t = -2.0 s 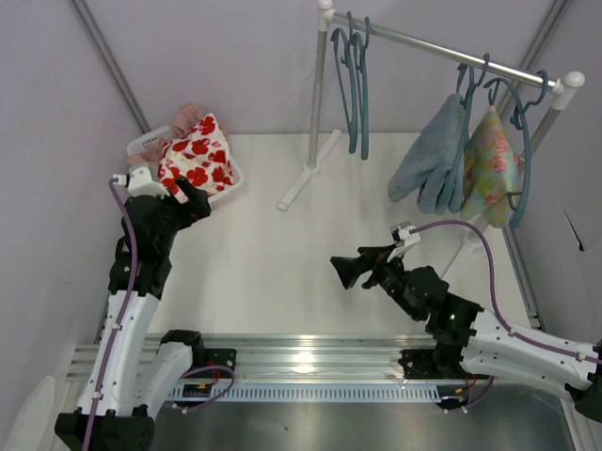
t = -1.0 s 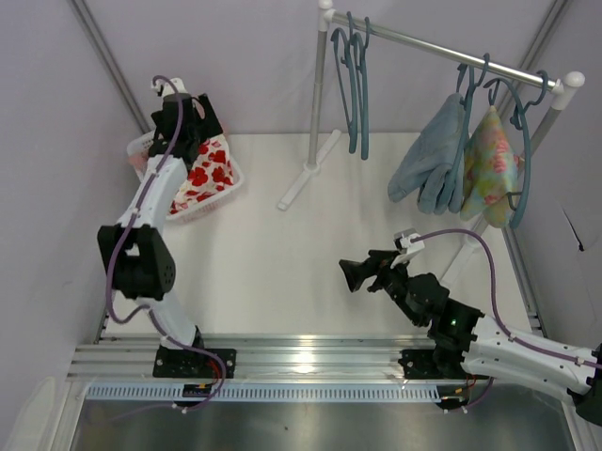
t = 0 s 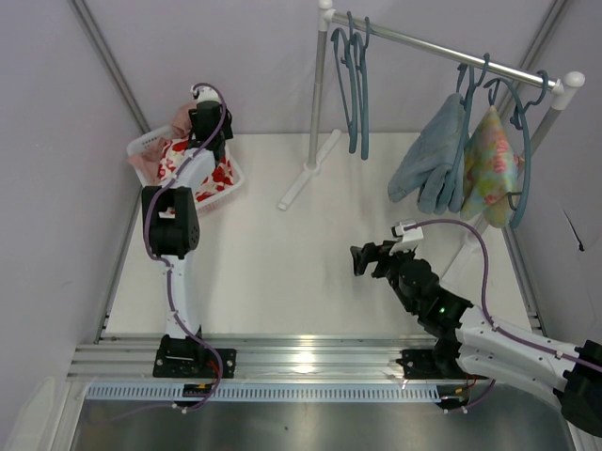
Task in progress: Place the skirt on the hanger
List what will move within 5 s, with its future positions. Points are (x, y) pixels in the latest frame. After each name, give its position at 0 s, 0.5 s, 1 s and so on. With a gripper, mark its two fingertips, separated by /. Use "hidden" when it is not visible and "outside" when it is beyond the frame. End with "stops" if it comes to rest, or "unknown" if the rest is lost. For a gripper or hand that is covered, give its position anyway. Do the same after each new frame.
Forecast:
white skirt with red flowers: (197, 166) (197, 166) (207, 155) (223, 139) (184, 172) (248, 207) (272, 201) (258, 255) (264, 254) stops
robot's left gripper: (206, 132)/(223, 129) (212, 128)/(212, 128) (204, 109)/(204, 109) (183, 58)/(183, 58) (154, 71)/(154, 71) (244, 133)/(244, 133) (249, 151)/(249, 151) (267, 188)/(267, 188) (252, 193)/(252, 193) (255, 194)/(255, 194) (264, 197)/(264, 197)
robot's right gripper: (353, 246)/(383, 241) (355, 243)/(386, 238) (351, 241)/(381, 236) (315, 249)/(339, 230) (266, 239)/(292, 212) (291, 228)/(323, 211) (308, 232)/(340, 221) (283, 250)/(311, 230) (276, 254)/(300, 228) (270, 269)/(286, 240) (271, 264)/(286, 238)

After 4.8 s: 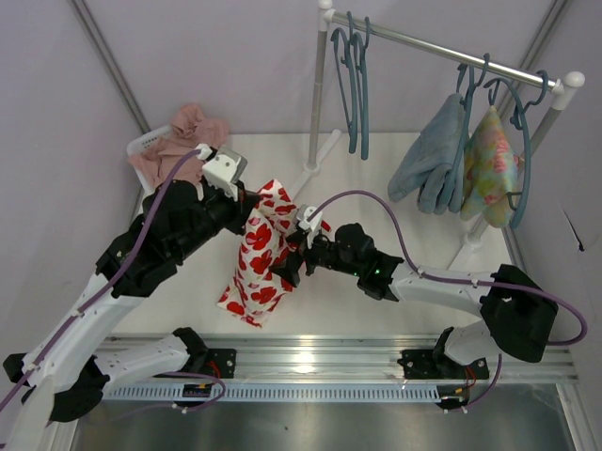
white skirt with red flowers: (266, 254) (267, 249) (259, 238) (232, 223) (232, 245) (296, 277) (309, 256) (237, 207) (236, 234) (311, 279) (343, 274)
robot's left gripper: (259, 195)/(259, 195) (266, 195)/(266, 195) (250, 170)/(250, 170) (170, 114)/(170, 114) (233, 134)/(233, 134) (343, 203)/(343, 203) (322, 194)/(322, 194) (196, 111)/(196, 111) (233, 112)/(233, 112) (358, 216)/(358, 216) (387, 194)/(387, 194)
robot's right gripper: (270, 267)/(286, 239) (269, 264)/(280, 238) (269, 260)/(269, 260) (217, 216)/(217, 216) (260, 236)/(260, 236) (361, 272)/(361, 272) (344, 265)/(344, 265) (237, 220)/(237, 220) (255, 216)/(255, 216) (377, 269)/(377, 269) (405, 264)/(405, 264)

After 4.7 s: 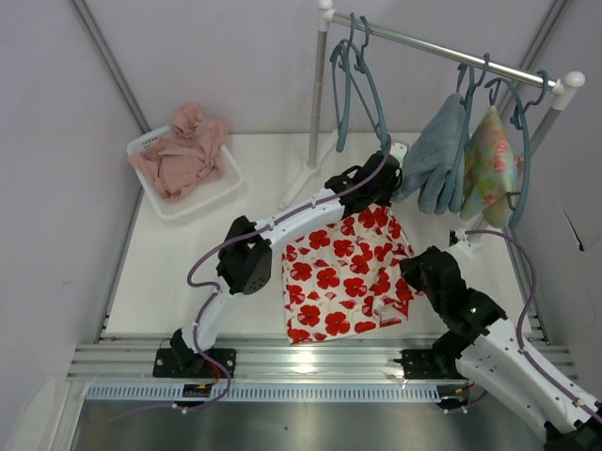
white skirt with red flowers: (346, 274) (340, 274) (333, 273) (326, 275) (315, 280) (305, 281) (303, 281) (303, 281) (304, 281) (309, 280) (314, 281)
blue plastic hanger: (368, 85) (363, 81) (358, 78) (359, 68) (350, 82) (362, 86) (366, 85) (354, 84) (354, 77) (357, 70) (356, 72)
robot's left gripper: (385, 193)/(385, 193) (372, 209)/(372, 209) (344, 190)/(344, 190) (317, 203)/(317, 203) (288, 217)/(288, 217) (259, 222)/(271, 222) (243, 220)/(271, 217) (246, 278)/(268, 272) (256, 303)/(270, 299) (264, 302)/(264, 302) (279, 304)/(279, 304)
robot's right gripper: (402, 262)/(402, 262) (395, 260)/(395, 260) (369, 256)/(369, 256) (339, 270)/(339, 270) (309, 281)/(309, 281) (287, 318)/(302, 304) (298, 297)/(322, 286) (329, 272)/(352, 270) (329, 274)/(341, 274) (343, 272)/(343, 272) (339, 272)/(355, 272)

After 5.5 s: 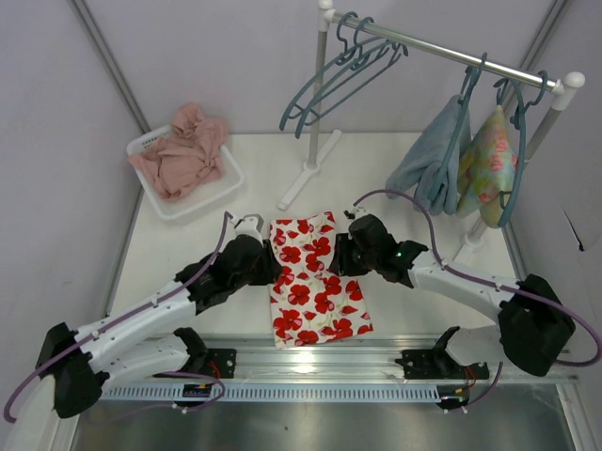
white skirt with red flowers: (314, 281) (314, 281) (328, 280) (318, 277) (317, 276) (316, 274) (312, 270) stops
blue plastic hanger: (352, 79) (352, 85) (359, 86) (364, 86) (366, 86) (359, 86) (352, 86) (351, 85) (351, 83) (349, 81) (354, 79)
robot's left gripper: (271, 268)/(281, 268) (288, 260)/(290, 259) (298, 266)/(298, 266) (296, 289)/(296, 289) (281, 238)/(281, 238) (275, 251)/(275, 251) (275, 272)/(275, 272) (267, 270)/(268, 270) (225, 254)/(251, 245) (230, 272)/(251, 264) (243, 269)/(244, 269)
robot's right gripper: (331, 268)/(340, 267) (341, 274)/(343, 274) (352, 268)/(354, 268) (334, 247)/(335, 247) (328, 244)/(329, 244) (354, 288)/(354, 288) (352, 268)/(352, 268) (346, 249)/(347, 250) (337, 246)/(361, 245) (337, 256)/(361, 255) (335, 258)/(359, 257)

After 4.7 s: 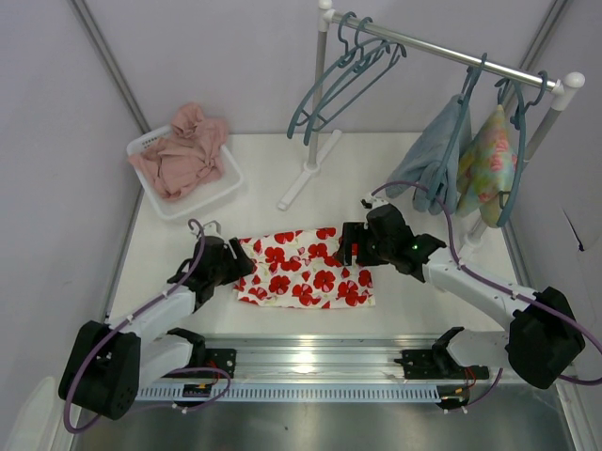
white skirt with red flowers: (308, 270) (308, 270) (306, 269) (302, 269) (314, 269) (344, 271) (367, 272) (383, 272) stops
robot's left gripper: (233, 271)/(252, 263) (244, 268)/(244, 268) (238, 264)/(238, 264) (235, 266)/(235, 266) (244, 269)/(244, 269) (277, 266)/(277, 266) (322, 260)/(323, 259) (284, 214)/(309, 212) (267, 68)/(300, 89) (297, 77)/(317, 91) (311, 78)/(331, 89)
robot's right gripper: (336, 257)/(360, 256) (333, 259)/(357, 258) (325, 268)/(349, 268) (325, 268)/(349, 268) (321, 267)/(344, 268) (338, 245)/(363, 249) (372, 237)/(399, 244) (344, 248)/(373, 251) (301, 250)/(332, 246) (301, 249)/(333, 241) (309, 243)/(342, 236)

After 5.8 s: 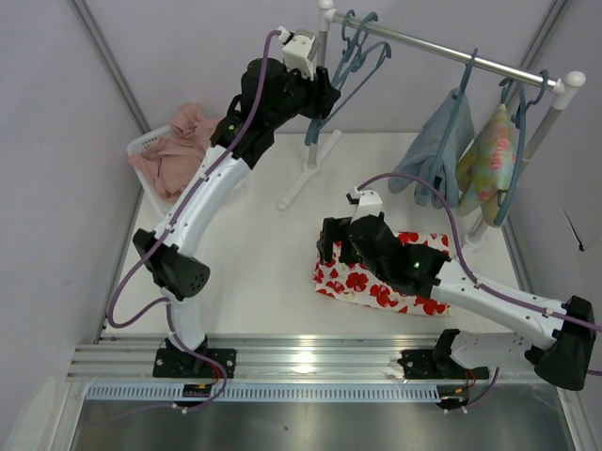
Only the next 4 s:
blue plastic hanger: (347, 79) (346, 77) (346, 77) (341, 79) (342, 75) (350, 64) (338, 118) (309, 175) (298, 199)
robot's left gripper: (323, 88)/(340, 94) (329, 88)/(336, 90) (329, 87)/(334, 89) (320, 74)/(324, 76) (320, 66)/(323, 67) (326, 57)/(329, 59) (300, 121)/(303, 123) (261, 176)/(264, 178) (264, 198)/(266, 200)
robot's right gripper: (318, 243)/(351, 238) (323, 243)/(356, 238) (327, 242)/(360, 238) (327, 240)/(360, 237) (324, 235)/(358, 232) (327, 226)/(360, 224) (331, 205)/(365, 202) (307, 167)/(334, 176) (291, 173)/(312, 187)

